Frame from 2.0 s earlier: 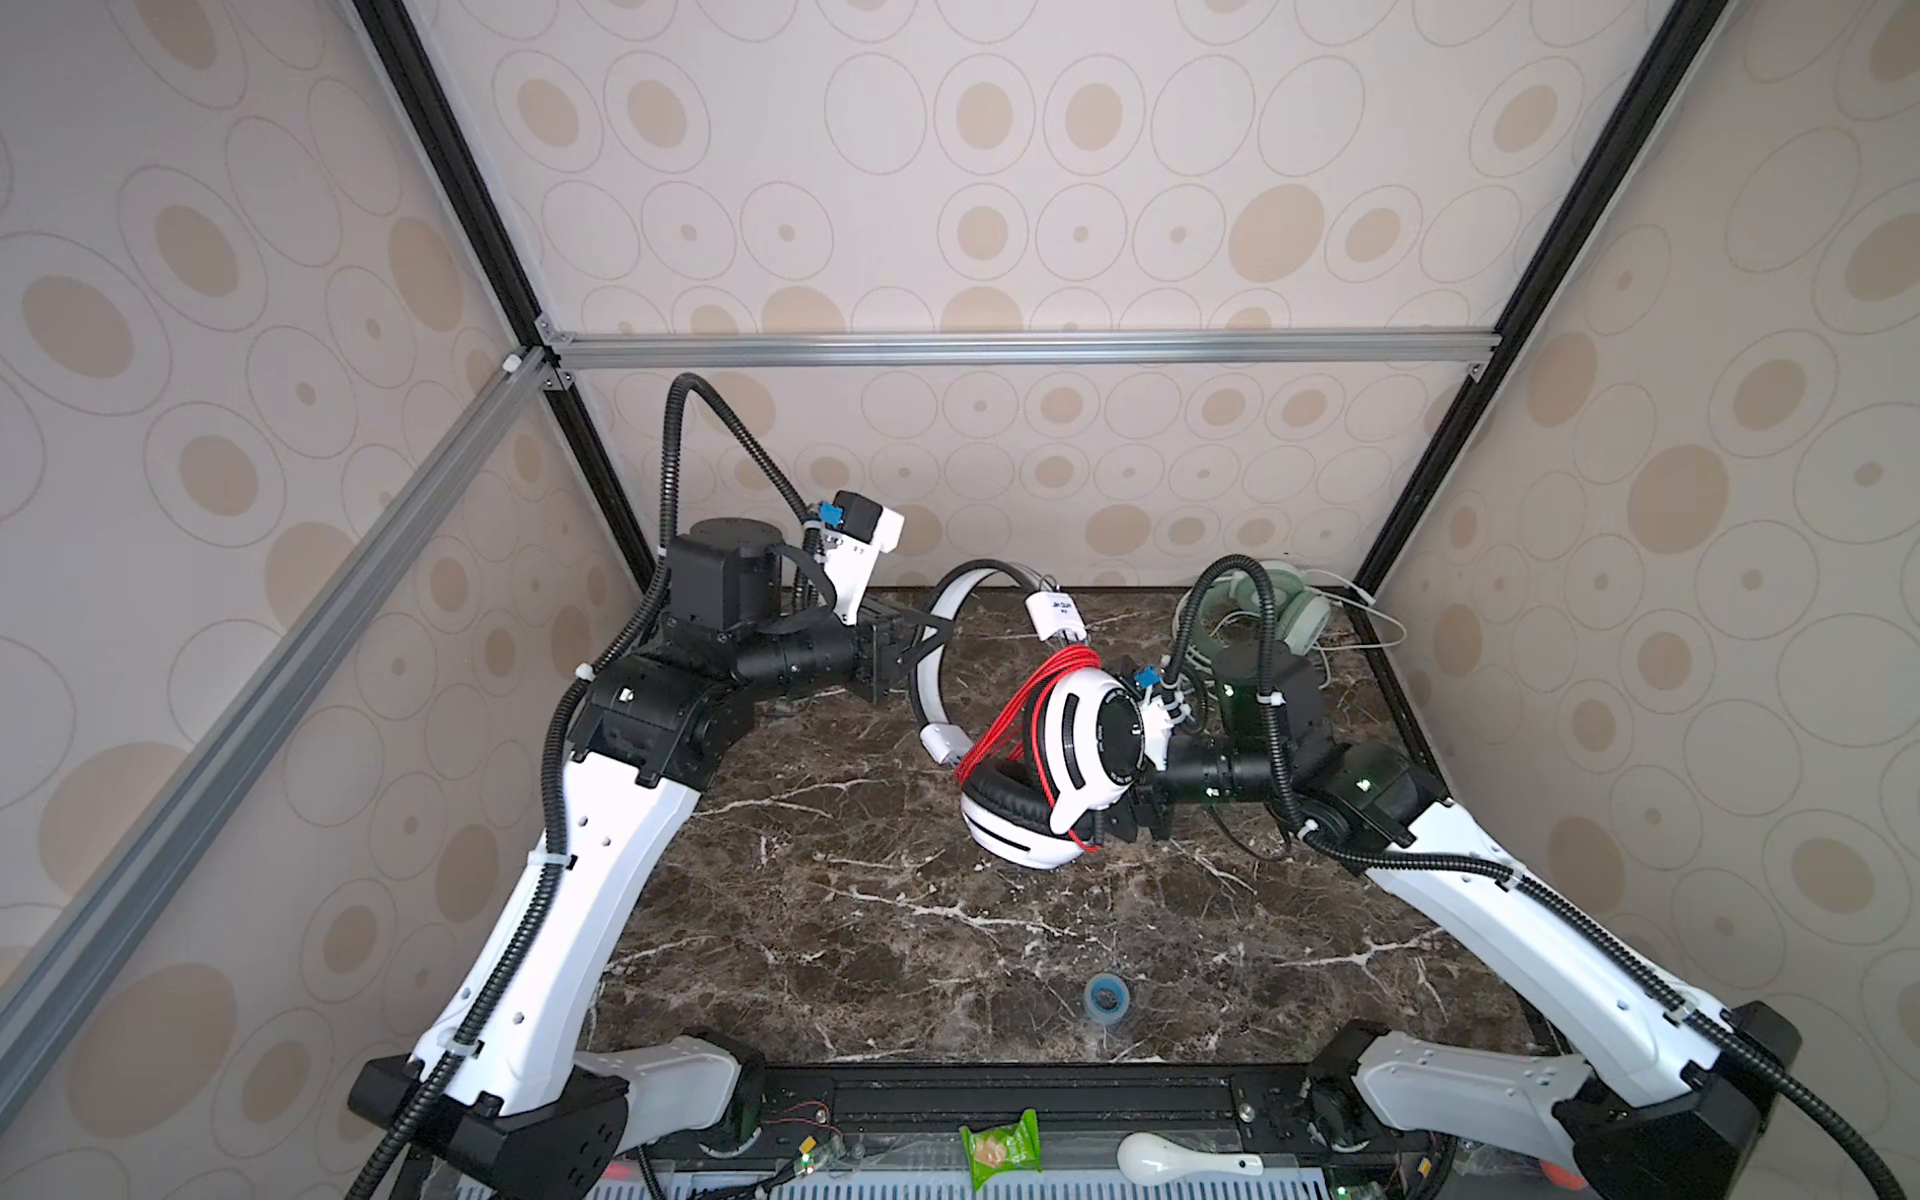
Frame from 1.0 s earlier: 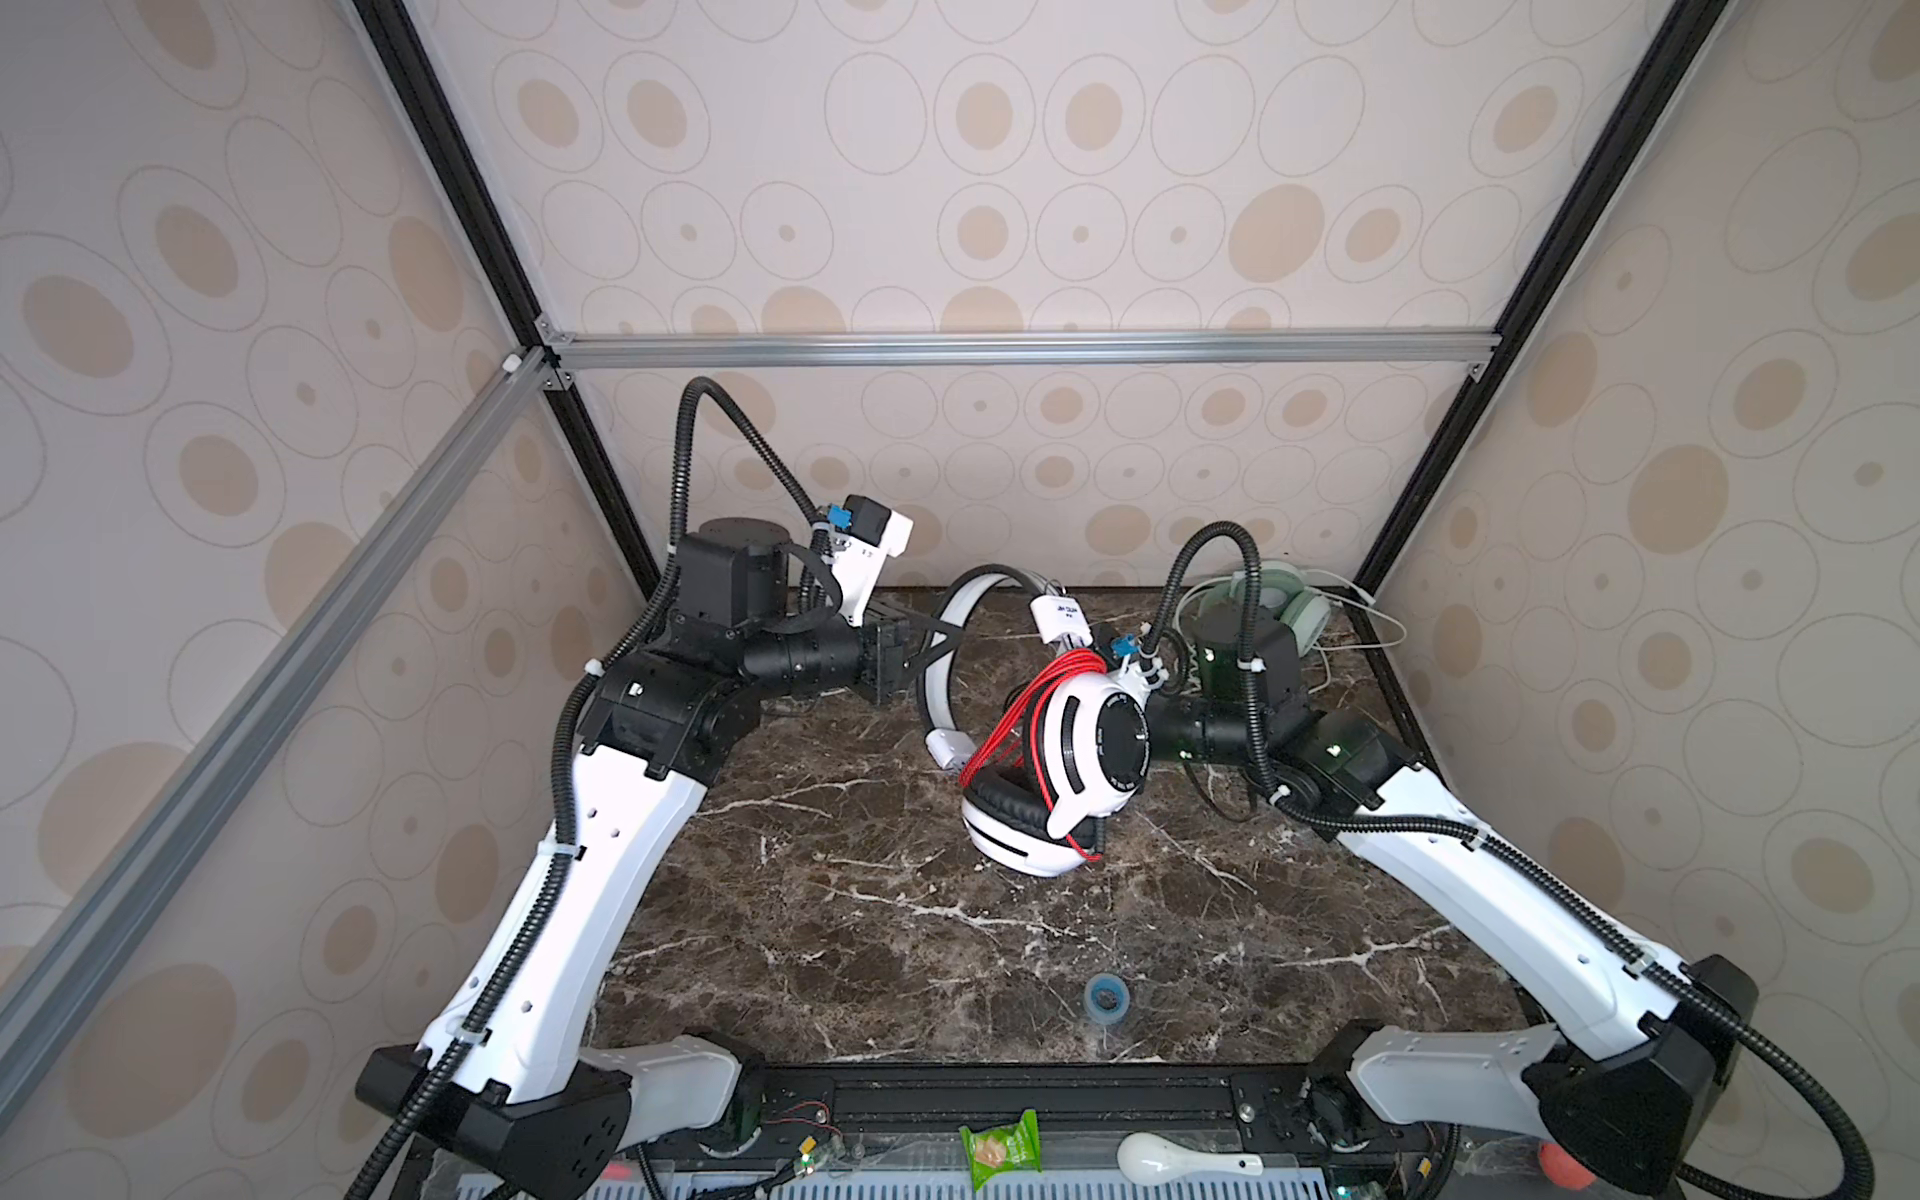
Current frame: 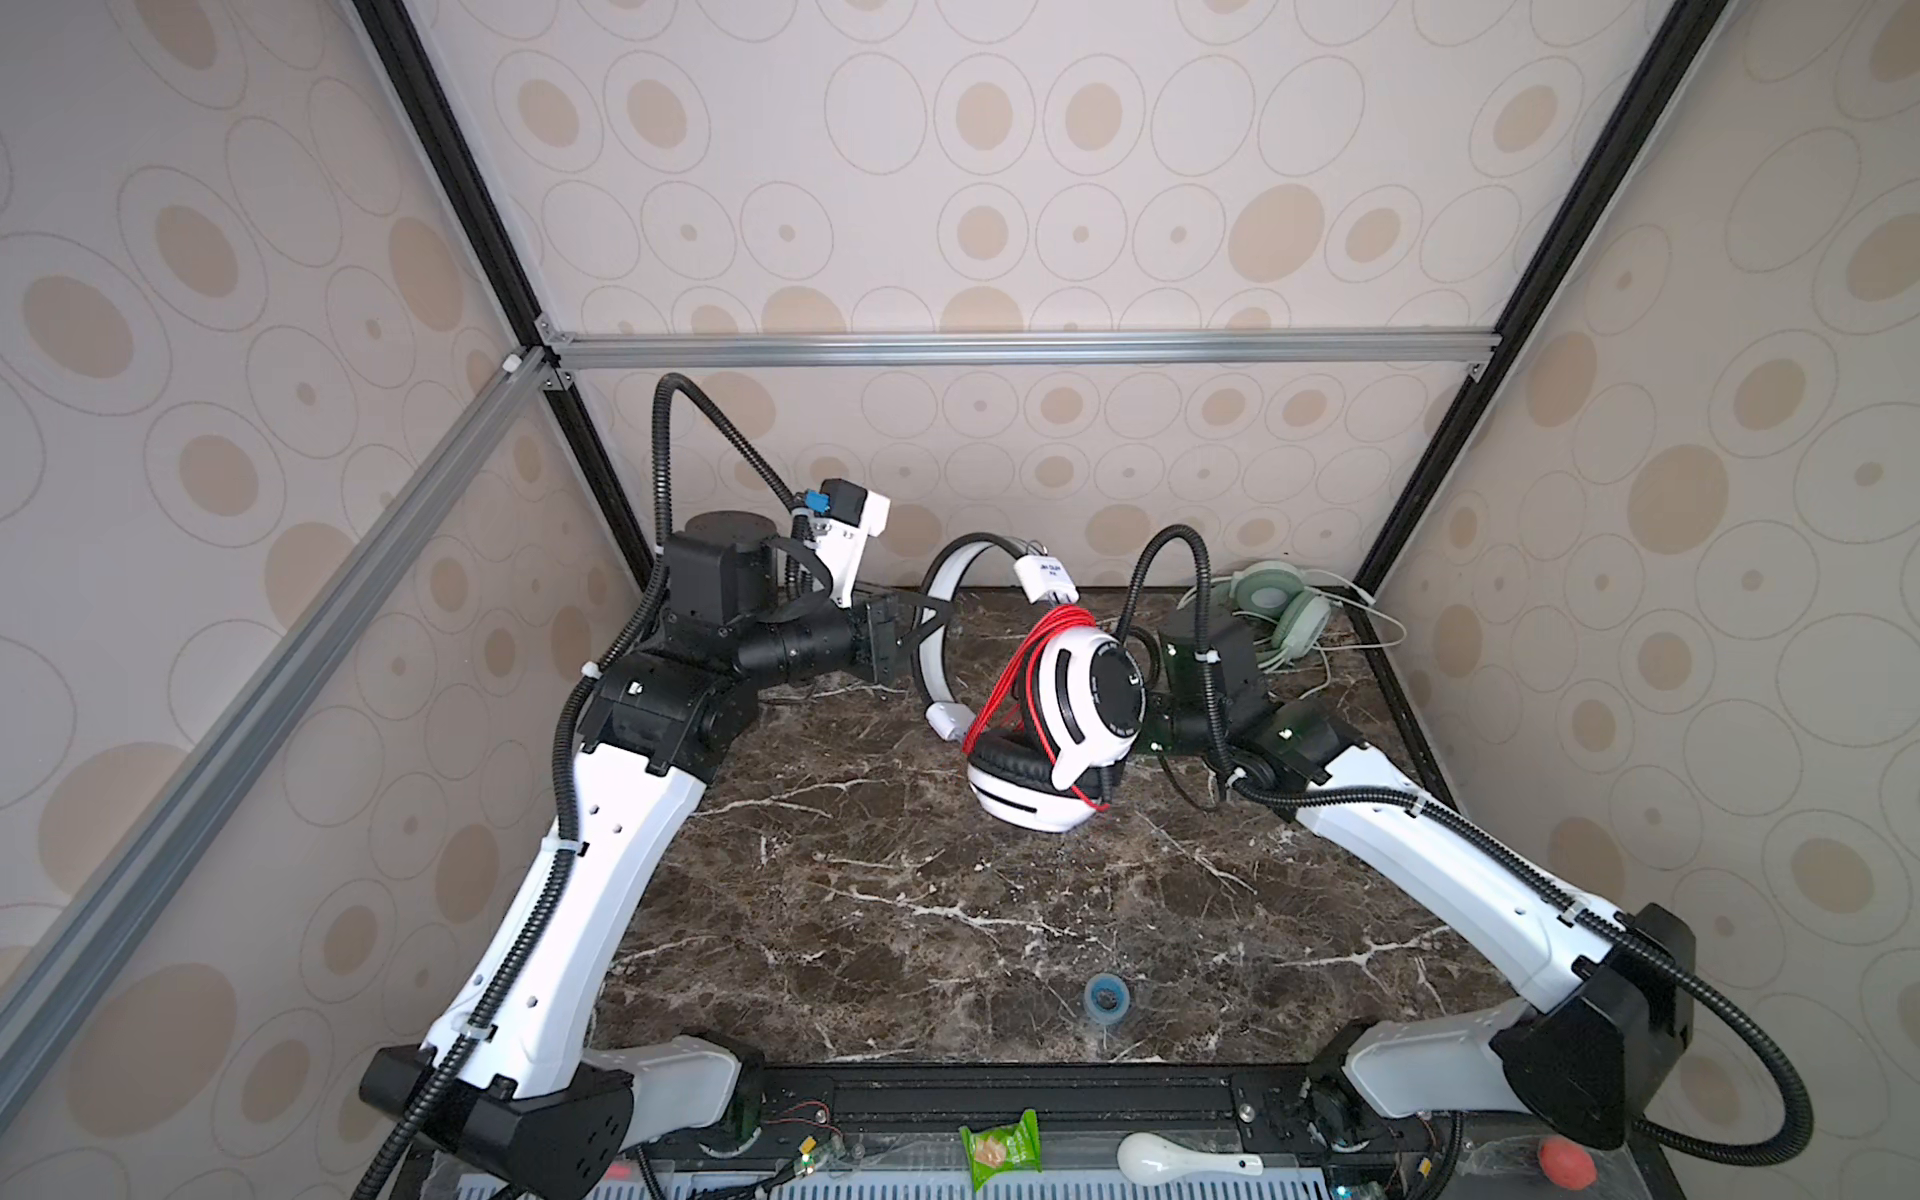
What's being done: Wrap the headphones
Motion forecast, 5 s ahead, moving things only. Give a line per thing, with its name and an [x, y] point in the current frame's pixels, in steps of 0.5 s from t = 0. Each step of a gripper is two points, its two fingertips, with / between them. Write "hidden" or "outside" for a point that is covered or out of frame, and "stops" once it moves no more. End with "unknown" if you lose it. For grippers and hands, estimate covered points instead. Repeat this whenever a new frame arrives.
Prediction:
white and black headphones with red cable: [1032, 693] [1020, 582] [1002, 557] [987, 544] [978, 555] [968, 595] [970, 643] [978, 685] [988, 723] [996, 756] [997, 767]
robot's left gripper: [948, 611]/[949, 611] [903, 556]/[904, 555] [888, 556]/[889, 556] [863, 561]/[864, 560] [862, 571]/[863, 570] [854, 584]/[855, 584] [863, 624]/[864, 624] [904, 652]/[906, 652] [909, 683]/[910, 683] [916, 713]/[917, 713] [916, 725]/[918, 725]
robot's right gripper: [1021, 725]/[1024, 717] [1036, 706]/[1038, 704] [1028, 697]/[1031, 694] [1019, 689]/[1022, 687] [968, 724]/[972, 722] [948, 683]/[951, 680] [971, 676]/[973, 673] [987, 696]/[989, 693] [989, 723]/[991, 719] [985, 753]/[990, 743] [986, 755]/[998, 728]

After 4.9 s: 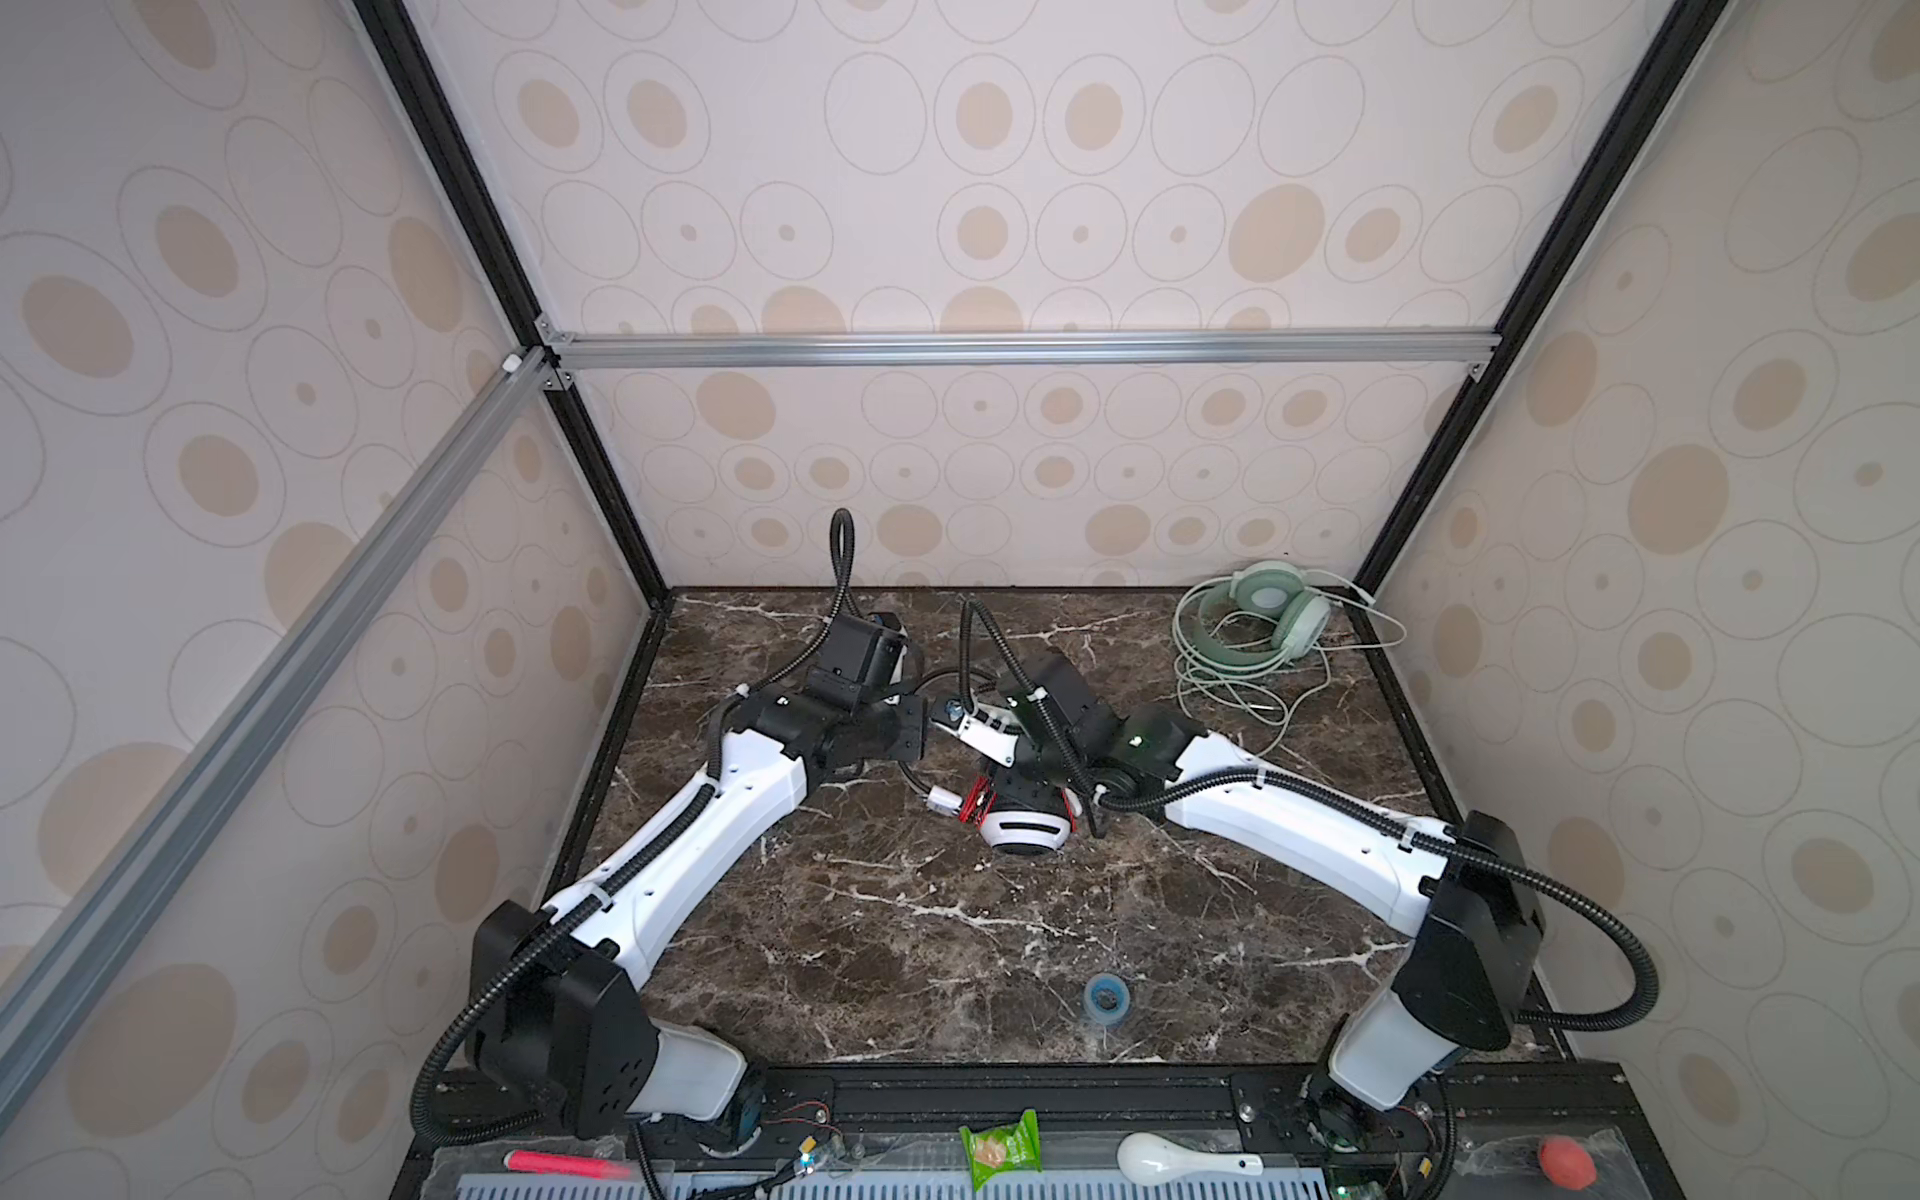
white and black headphones with red cable: [996, 768] [999, 765] [999, 765] [999, 768] [999, 765] [999, 762] [975, 747] [936, 657] stops
robot's left gripper: [914, 725]/[915, 725] [919, 721]/[920, 721] [918, 721]/[919, 721] [918, 722]/[920, 722] [912, 723]/[913, 723] [904, 723]/[905, 723] [884, 724]/[885, 724] [858, 656]/[859, 655] [850, 663]/[858, 659] [831, 667]/[869, 648] [852, 626]/[912, 609]
robot's right gripper: [985, 757]/[996, 731] [986, 747]/[1000, 716] [980, 739]/[997, 702] [979, 742]/[1002, 700] [980, 723]/[1014, 675] [1019, 642]/[1076, 595] [1066, 671]/[1138, 632] [1080, 675]/[1153, 642] [1063, 652]/[1135, 622] [1074, 636]/[1146, 612] [1092, 616]/[1163, 604]

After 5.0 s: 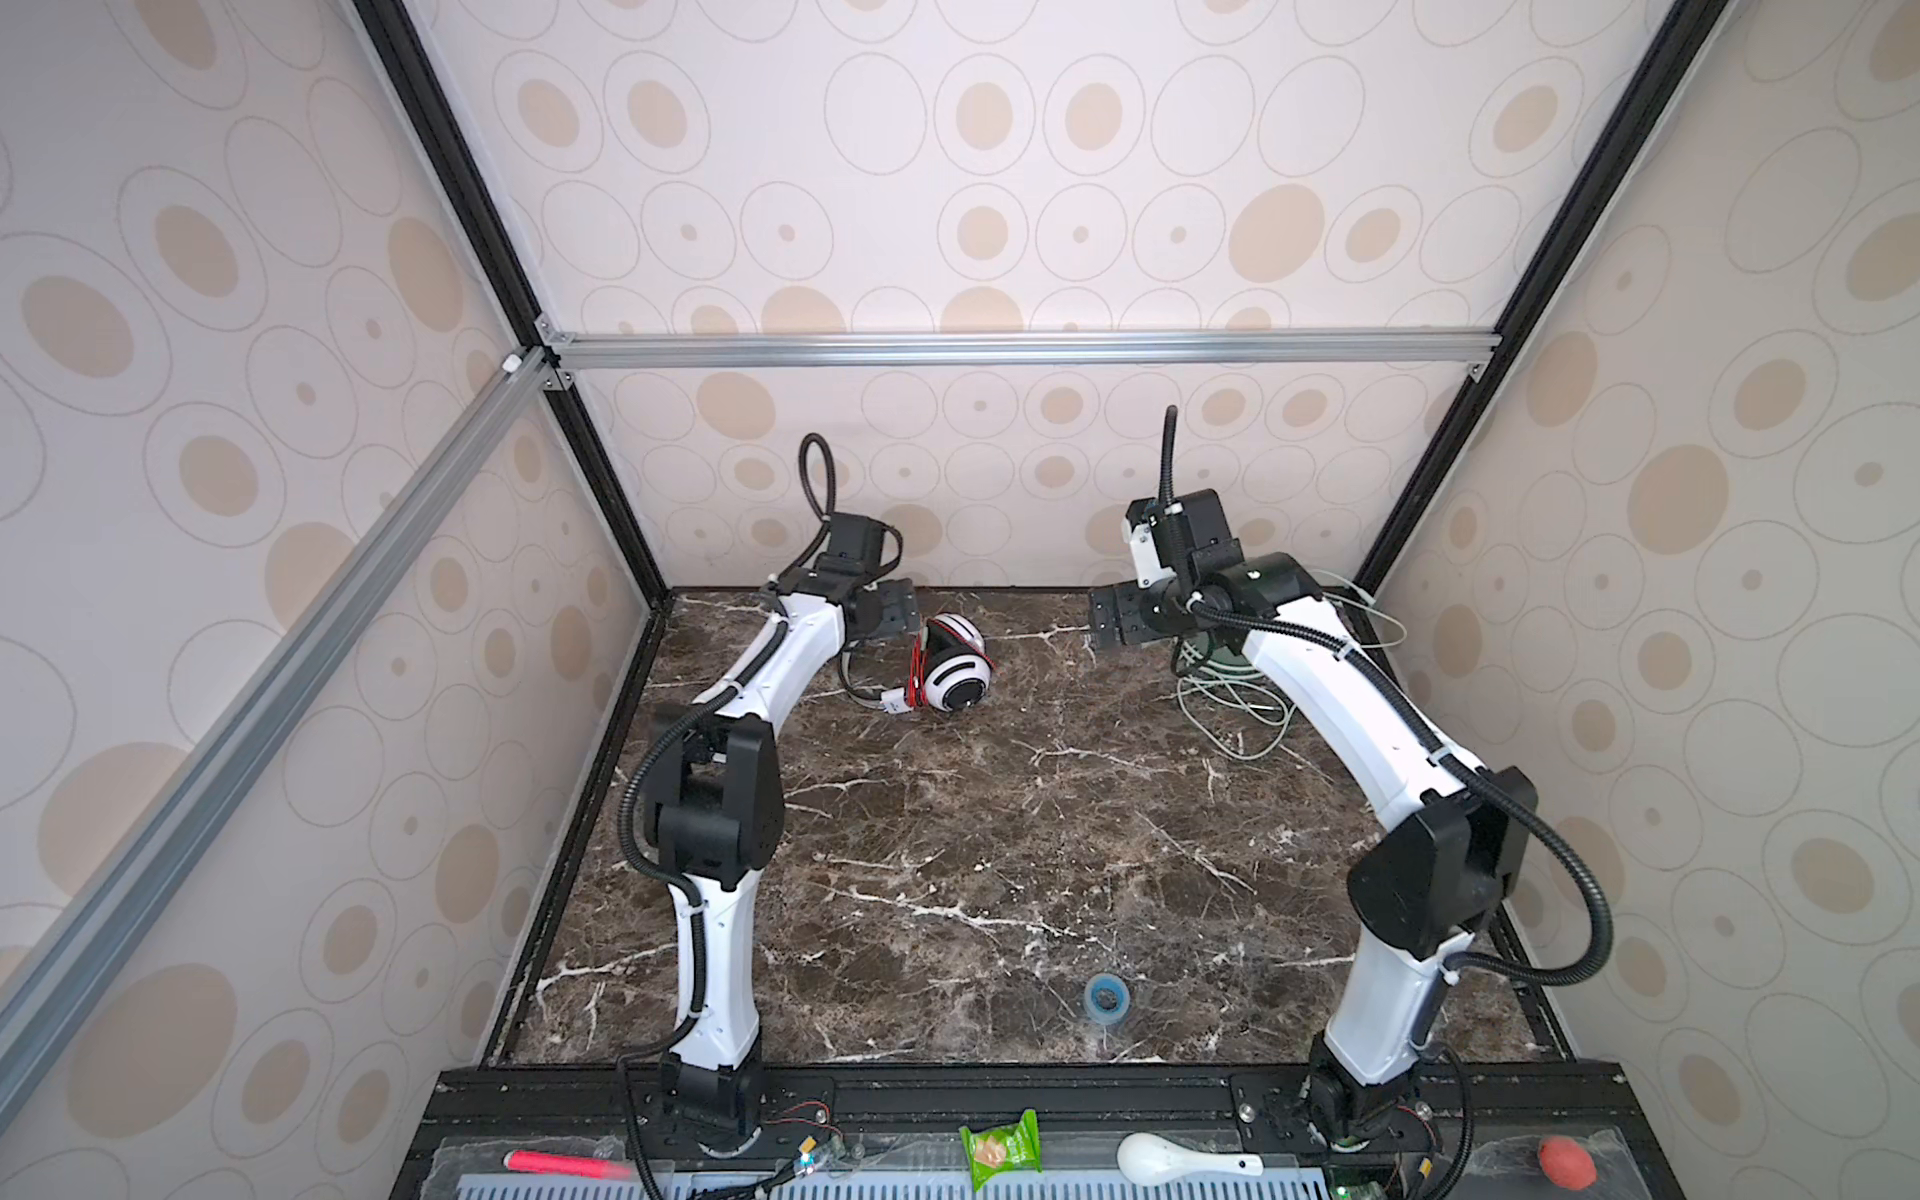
mint green headphones with cable: [1257, 624] [1257, 624] [1257, 624] [1257, 624] [1257, 626] [1246, 639] [1220, 667] [1211, 694] [1209, 714] [1170, 711] [1088, 725]
robot's left gripper: [852, 626]/[912, 609] [977, 621]/[1034, 617] [991, 641]/[1045, 634] [979, 661]/[1032, 652] [969, 659]/[1020, 647] [966, 652]/[1016, 639] [964, 673]/[1012, 658] [957, 669]/[1006, 655] [962, 687]/[1014, 676] [943, 726]/[999, 712] [909, 766]/[966, 749]
robot's right gripper: [1092, 616]/[1163, 604] [1131, 620]/[1194, 630] [1129, 642]/[1187, 655] [1134, 638]/[1192, 646] [1148, 641]/[1196, 651] [1141, 663]/[1178, 672] [1133, 682]/[1149, 685] [1139, 683]/[1140, 683] [1139, 663]/[1139, 663] [1115, 668]/[1116, 668] [1028, 690]/[1029, 690]

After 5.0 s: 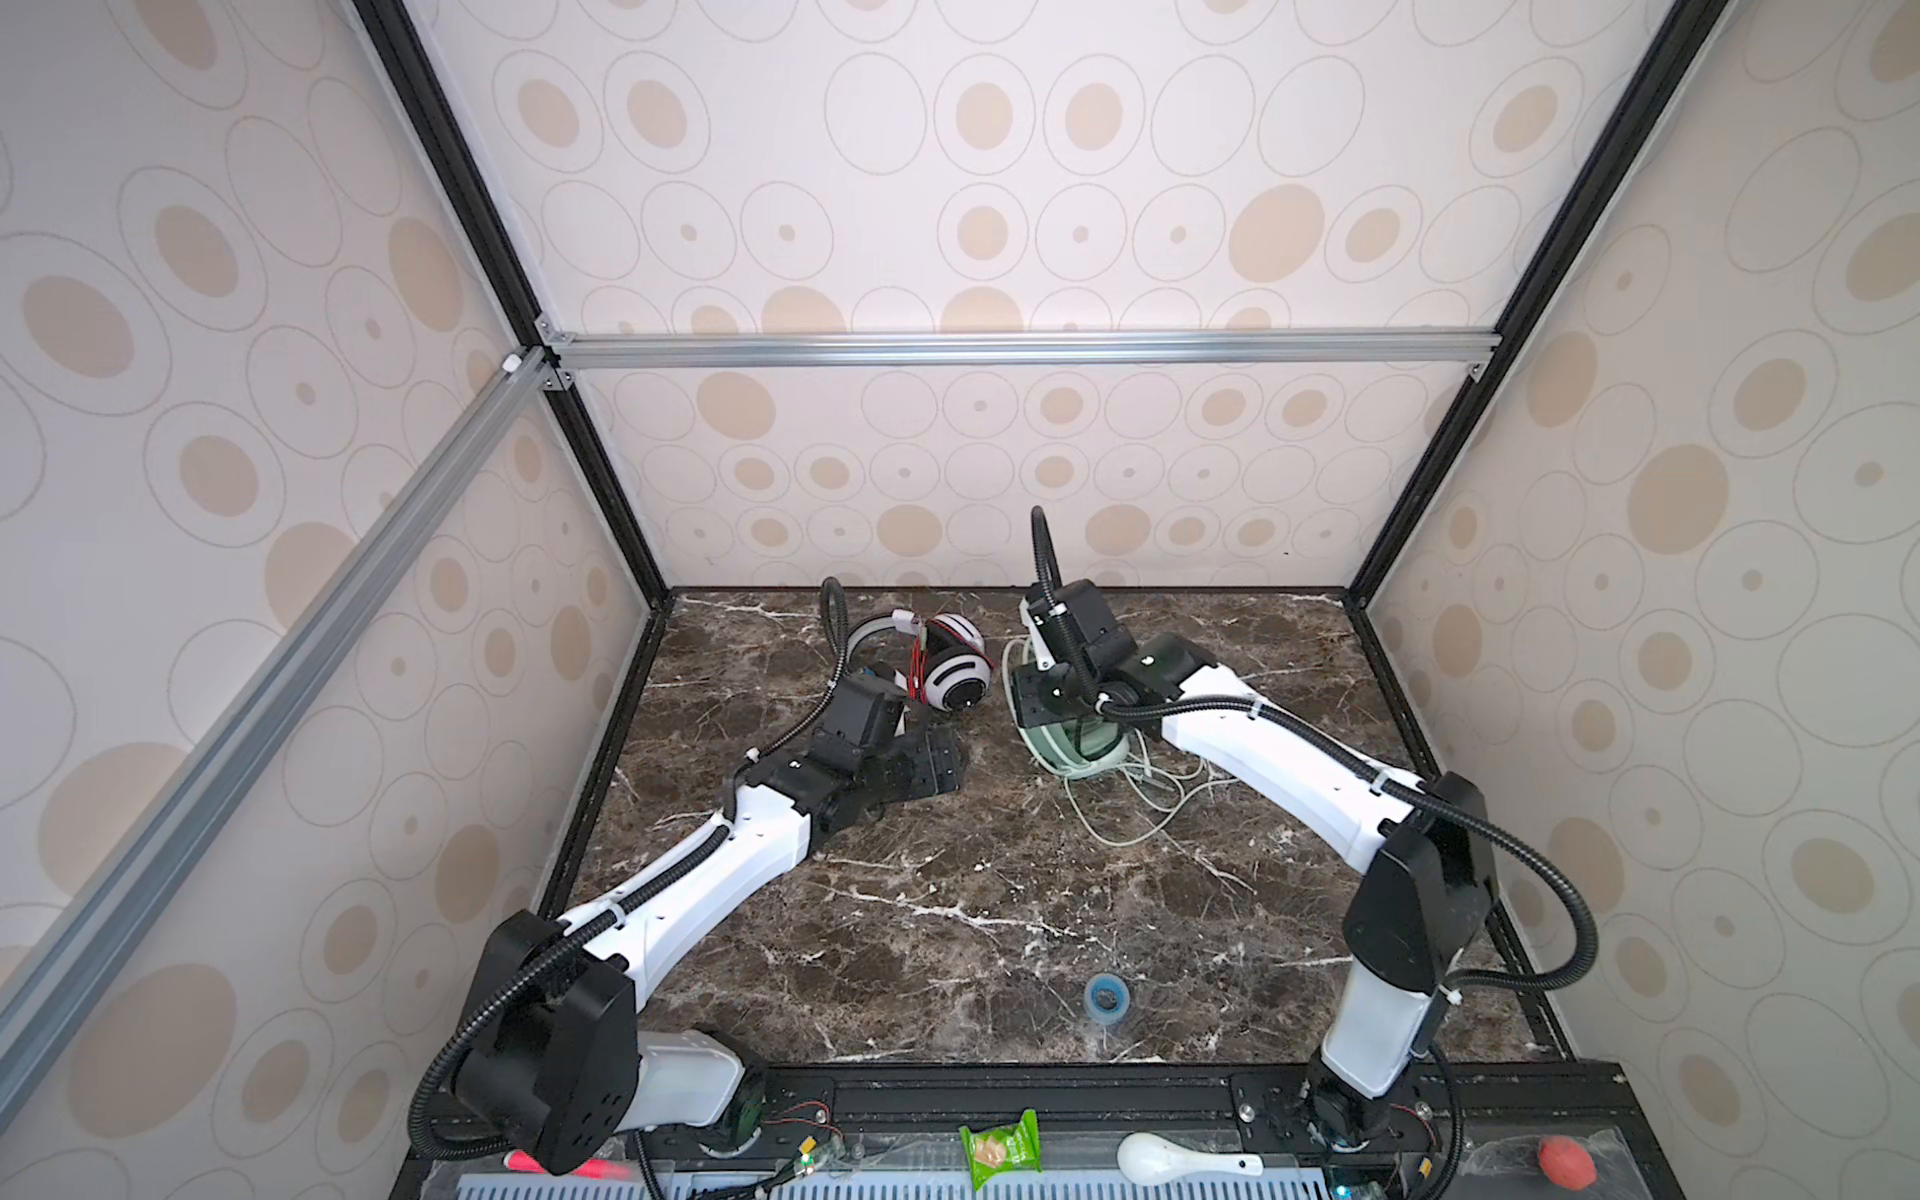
mint green headphones with cable: [1083, 726] [1047, 756] [1014, 778] [1014, 780] [1014, 780] [1026, 780] [1059, 777] [1074, 798] stops
robot's left gripper: [906, 770]/[964, 752] [851, 826]/[903, 801] [840, 829]/[891, 797] [890, 832]/[944, 794] [916, 827]/[959, 801] [939, 818]/[946, 814] [973, 777]/[975, 777] [986, 780]/[999, 783] [972, 781]/[1008, 782] [975, 801]/[999, 801] [985, 779]/[987, 779]
robot's right gripper: [1023, 692]/[1024, 692] [974, 740]/[981, 739] [945, 755]/[972, 745] [1015, 703]/[1064, 687] [1105, 683]/[1157, 676] [1116, 677]/[1168, 671] [1149, 685]/[1204, 680] stops

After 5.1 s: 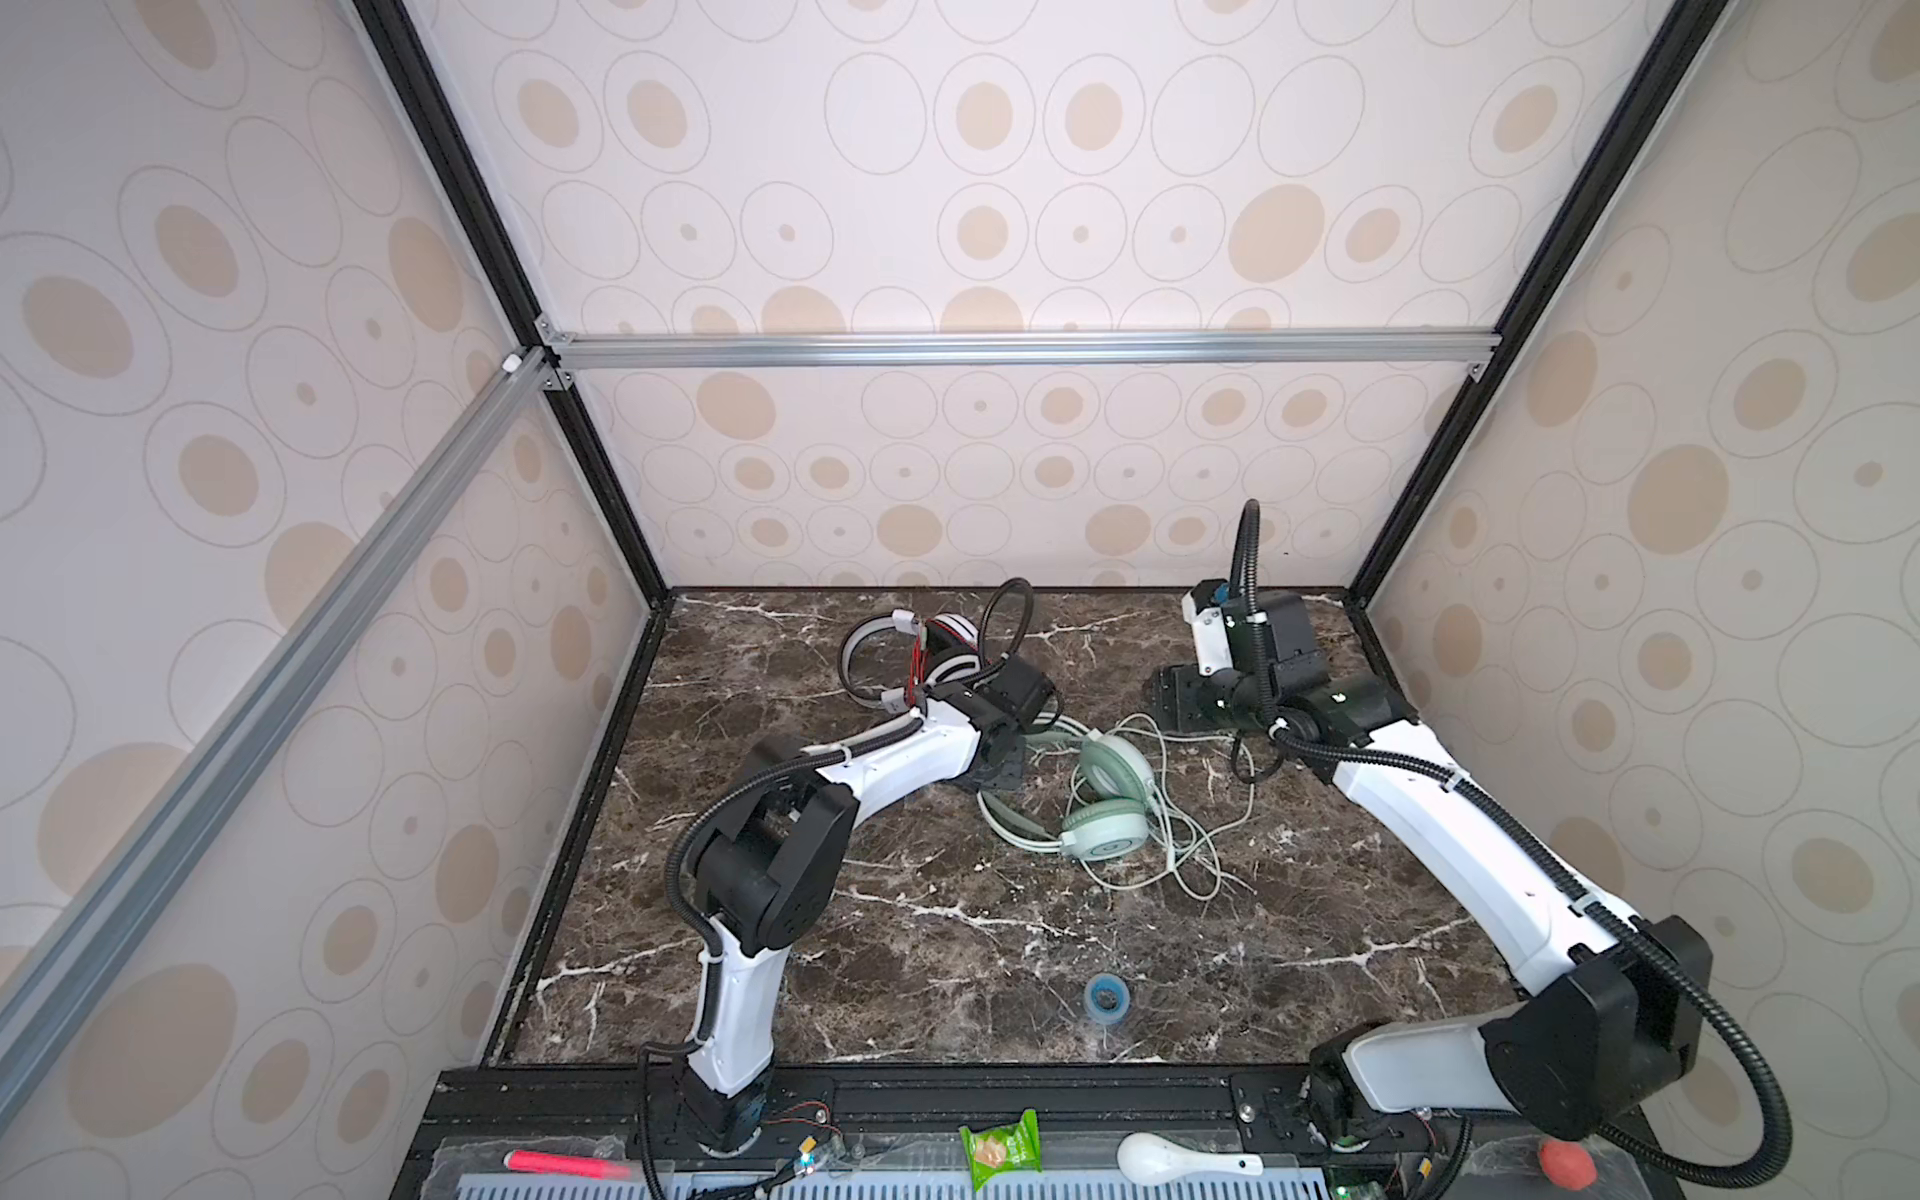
mint green headphones with cable: [1071, 795] [1065, 657] [1035, 601] [1005, 546] [999, 542] [992, 537] [983, 537] [960, 549] [939, 561] [956, 595] [985, 665]
robot's left gripper: [984, 769]/[986, 769] [960, 619]/[962, 619] [893, 521]/[895, 521] [884, 519]/[886, 519] [894, 518]/[896, 518] [880, 519]/[882, 519] [857, 526]/[859, 526] [836, 556]/[838, 555] [820, 577]/[822, 576] [846, 580]/[848, 580] [882, 632]/[884, 632]
robot's right gripper: [1145, 687]/[1197, 681] [1155, 655]/[1205, 642] [1133, 670]/[1185, 643] [1087, 715]/[1125, 682] [1065, 711]/[1101, 683] [1052, 717]/[1085, 693] [1056, 709]/[1068, 701] [1084, 701]/[1084, 701] [1110, 767]/[1110, 767] [1092, 703]/[1093, 702] [1094, 637]/[1094, 637]

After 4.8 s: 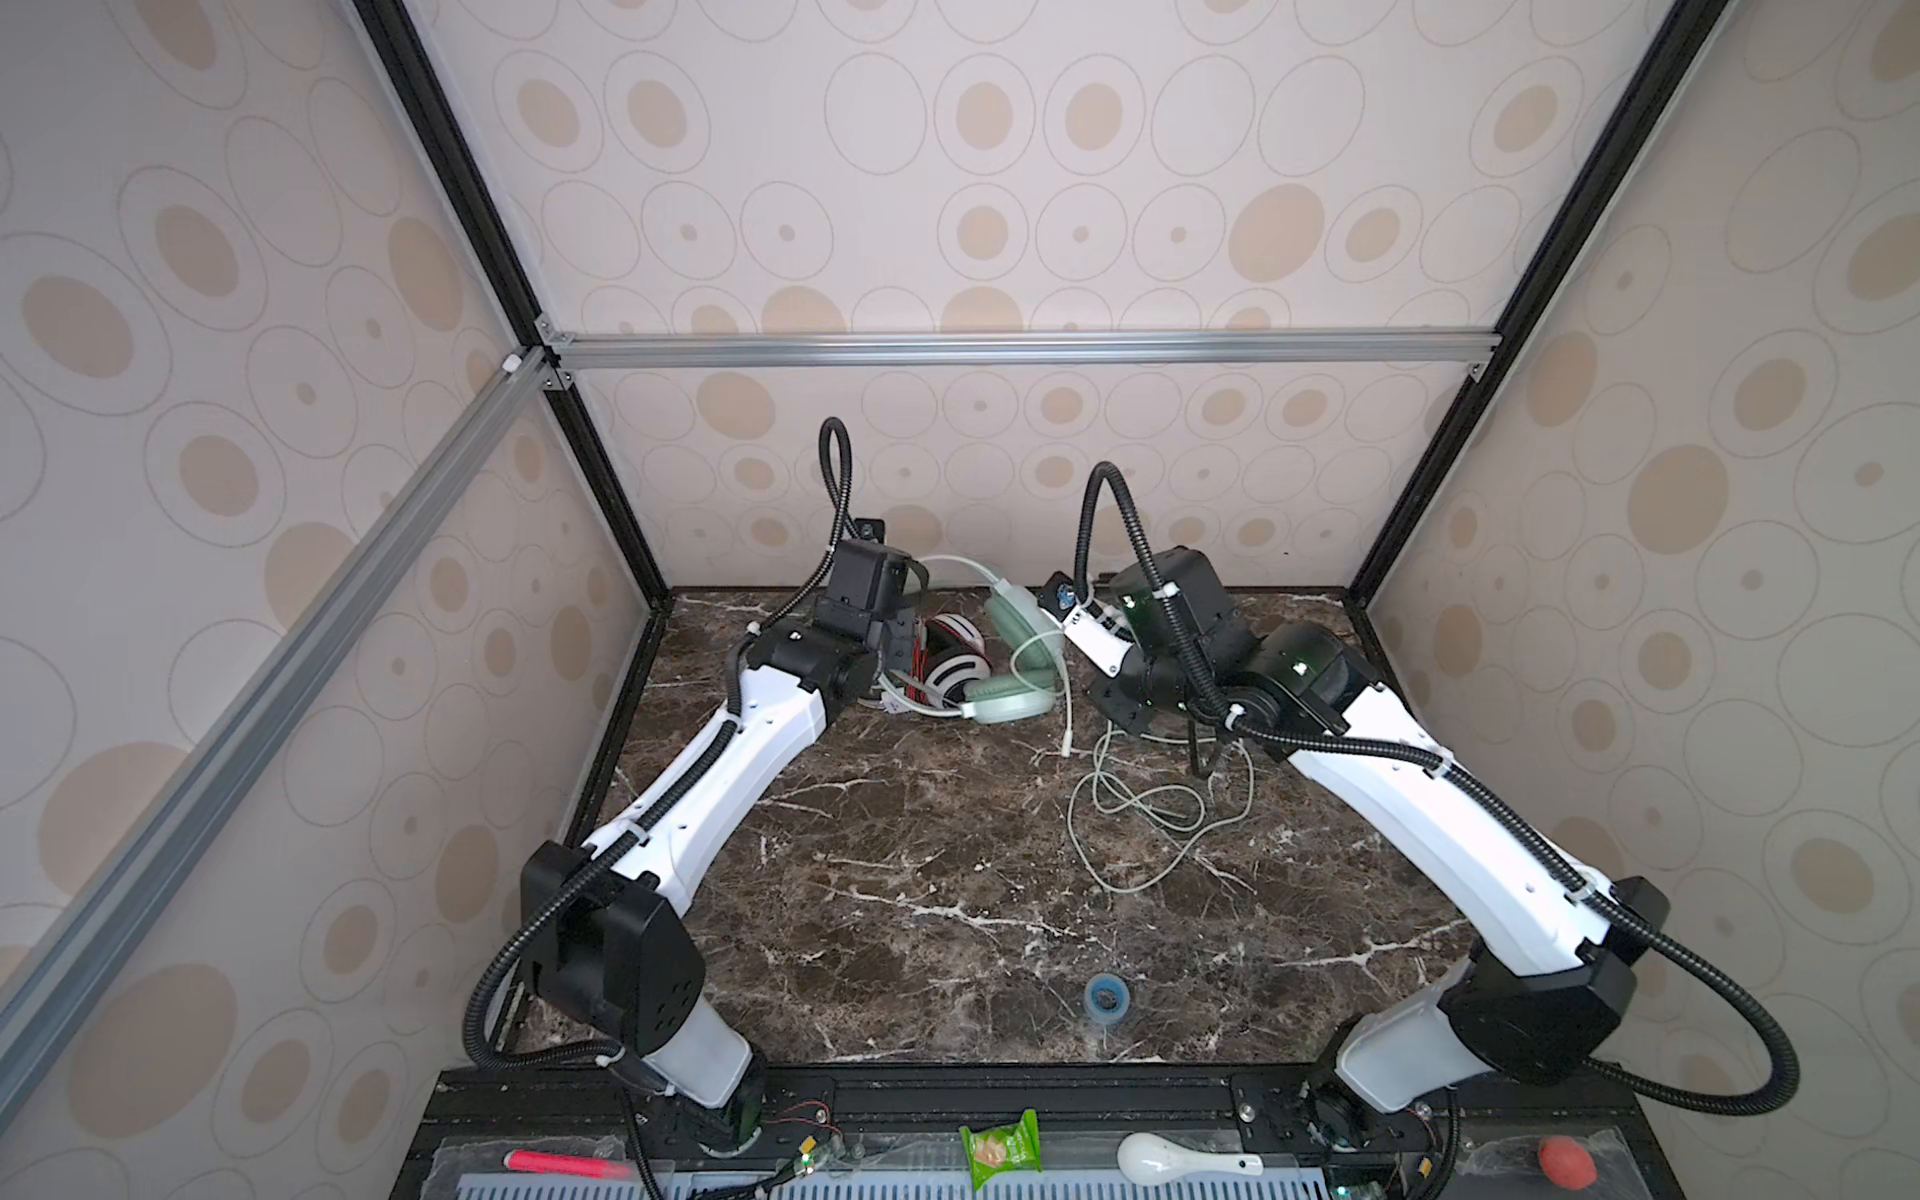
mint green headphones with cable: [978, 645] [996, 696] [1013, 712] [1027, 698] [1044, 659] [1057, 625] [1066, 596] [1063, 567] [1056, 537] [1032, 522] [1011, 534]
robot's left gripper: [872, 617]/[875, 617] [902, 641]/[904, 642] [926, 655]/[928, 656] [939, 658]/[941, 658] [945, 604]/[947, 605] [959, 572]/[961, 573] [965, 550]/[967, 550] [971, 525]/[973, 525] [951, 511]/[953, 511] [928, 538]/[930, 537] [906, 565]/[908, 563]
robot's right gripper: [1094, 657]/[1094, 657] [1077, 621]/[1078, 620] [1085, 636]/[1096, 624] [1089, 666]/[1123, 640] [1113, 676]/[1151, 655] [1087, 692]/[1112, 668] [1076, 697]/[1100, 684] [1076, 698]/[1083, 696] [1051, 742]/[1051, 742] [1049, 771]/[1049, 771] [1066, 771]/[1067, 771]

